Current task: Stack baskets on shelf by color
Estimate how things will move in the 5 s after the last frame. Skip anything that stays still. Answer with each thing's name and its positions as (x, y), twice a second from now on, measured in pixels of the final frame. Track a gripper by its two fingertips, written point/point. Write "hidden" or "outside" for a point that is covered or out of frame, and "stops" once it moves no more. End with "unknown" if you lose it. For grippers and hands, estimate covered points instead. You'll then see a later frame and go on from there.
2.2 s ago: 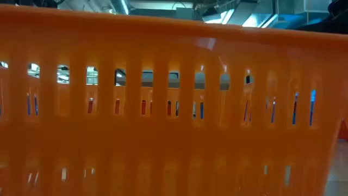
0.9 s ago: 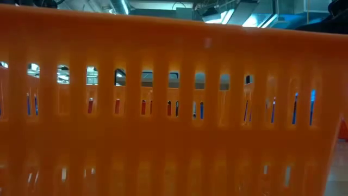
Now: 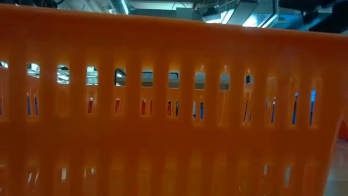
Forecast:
blue plastic basket: (234, 113) (234, 113) (234, 113) (234, 113) (234, 113) (233, 108) (228, 89) hidden hidden (219, 69) (219, 69)
right gripper: (283, 8)/(307, 23) (271, 9)/(301, 23) (260, 26)/(282, 41) (244, 61)/(267, 61) (234, 88)/(255, 88) (225, 95)/(240, 95) (223, 67)/(229, 67) (217, 39)/(223, 39) (217, 47)/(224, 47) (219, 58)/(225, 58) (219, 58)/(225, 58)

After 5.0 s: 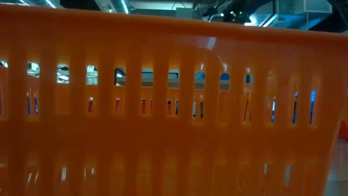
right gripper: (219, 58)/(225, 58) (219, 58)/(225, 58) (216, 58)/(230, 58) (215, 51)/(234, 51) (210, 26)/(241, 21) outside outside outside outside outside outside

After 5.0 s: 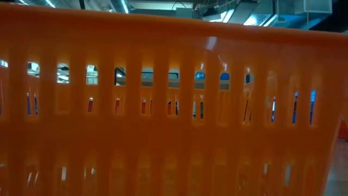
orange plastic basket: hidden hidden hidden hidden hidden hidden (60, 11) (108, 10) (125, 7) stops

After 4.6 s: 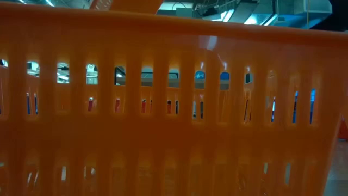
orange plastic basket: (126, 7) (124, 7) (122, 7) (123, 7) (128, 7) (139, 8) (149, 15) hidden (175, 62) (176, 66) (176, 67)
left gripper: outside outside outside outside outside outside outside (169, 35)/(175, 35) (175, 50)/(182, 50) (179, 56)/(185, 56) (176, 57)/(190, 57)

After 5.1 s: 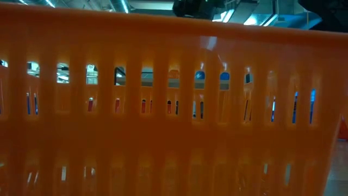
red plastic basket: (129, 112) (129, 112) (129, 112) (129, 112) (129, 112) (129, 112) (129, 107) (122, 57) hidden hidden hidden
left gripper: (175, 57)/(191, 57) (184, 38)/(202, 38) (90, 38)/(111, 38) (95, 49)/(120, 49) (106, 93)/(130, 93) (117, 103)/(130, 103) (119, 98)/(127, 98) (115, 46)/(122, 46) (109, 24)/(115, 24) (115, 33)/(121, 33) (123, 41)/(130, 41)

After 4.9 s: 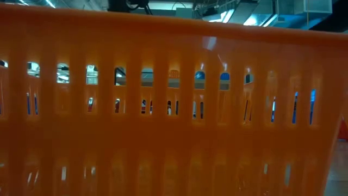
left gripper: (123, 39)/(129, 39) (124, 46)/(130, 46) (125, 53)/(131, 53) (125, 58)/(132, 58) (121, 58)/(137, 58) (118, 50)/(137, 50) (113, 35)/(134, 35) outside outside outside outside

